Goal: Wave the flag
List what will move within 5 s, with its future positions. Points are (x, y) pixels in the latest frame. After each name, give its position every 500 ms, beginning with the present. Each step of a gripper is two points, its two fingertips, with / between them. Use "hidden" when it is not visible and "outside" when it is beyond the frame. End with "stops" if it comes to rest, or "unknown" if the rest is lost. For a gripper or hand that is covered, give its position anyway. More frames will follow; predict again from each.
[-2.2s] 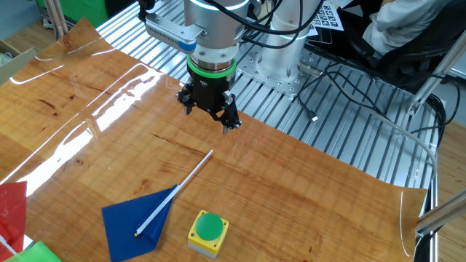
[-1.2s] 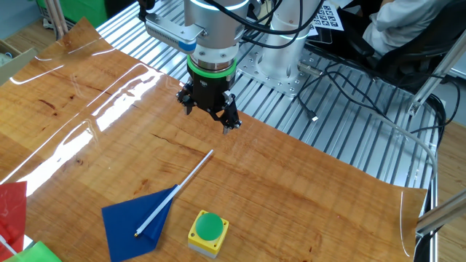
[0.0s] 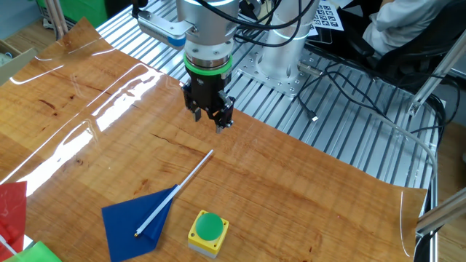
gripper: (223, 131)/(196, 116) (216, 130)/(205, 124) (212, 132)/(212, 132) (212, 144)/(211, 144) (214, 155)/(203, 148) (212, 163)/(200, 156) (210, 168)/(198, 161) (208, 169)/(197, 162) (207, 170)/(196, 163) stops

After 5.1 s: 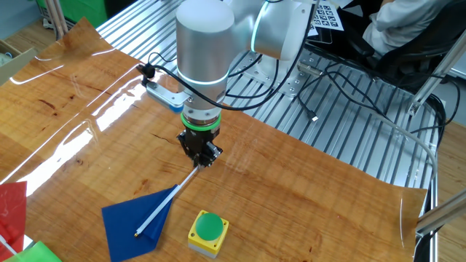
blue flag with white pole: (143, 216) (142, 216) (142, 215) (145, 207) (148, 196) (154, 174) (165, 165) (172, 158) (184, 156) (201, 158) (209, 161)
gripper: (203, 168)/(198, 165) (201, 167)/(200, 166) (202, 164)/(201, 164) (203, 156)/(202, 156) (203, 143)/(202, 142) (208, 121)/(207, 120) (216, 109)/(215, 108) (220, 101)/(219, 101) (234, 100)/(233, 100) (259, 106)/(258, 105) (268, 110)/(267, 109)

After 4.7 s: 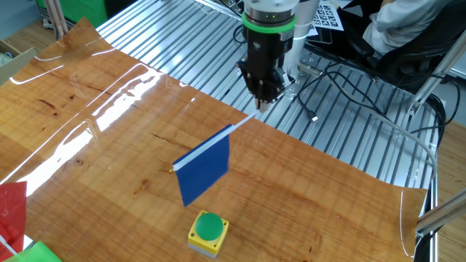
blue flag with white pole: (207, 160) (203, 161) (173, 160) (151, 154) (145, 152) (151, 159) (165, 159) (182, 160) (187, 162) (180, 166) (173, 169)
gripper: (267, 108)/(266, 107) (259, 111)/(258, 110) (220, 102)/(219, 102) (194, 93)/(193, 92) (180, 87)/(179, 86) (190, 95)/(189, 95) (210, 101)/(209, 100) (240, 108)/(239, 107) (249, 111)/(248, 111) (231, 110)/(230, 109) (210, 109)/(209, 109)

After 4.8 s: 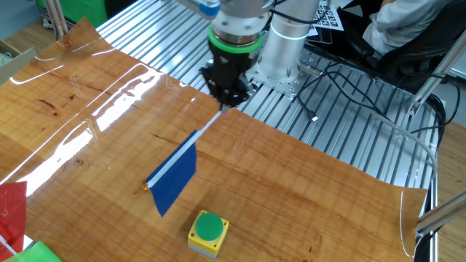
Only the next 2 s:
blue flag with white pole: (176, 168) (169, 171) (162, 174) (161, 181) (160, 186)
gripper: (223, 109)/(222, 109) (204, 110)/(203, 110) (198, 111)/(197, 111) (196, 117)/(195, 117) (194, 124)/(192, 123)

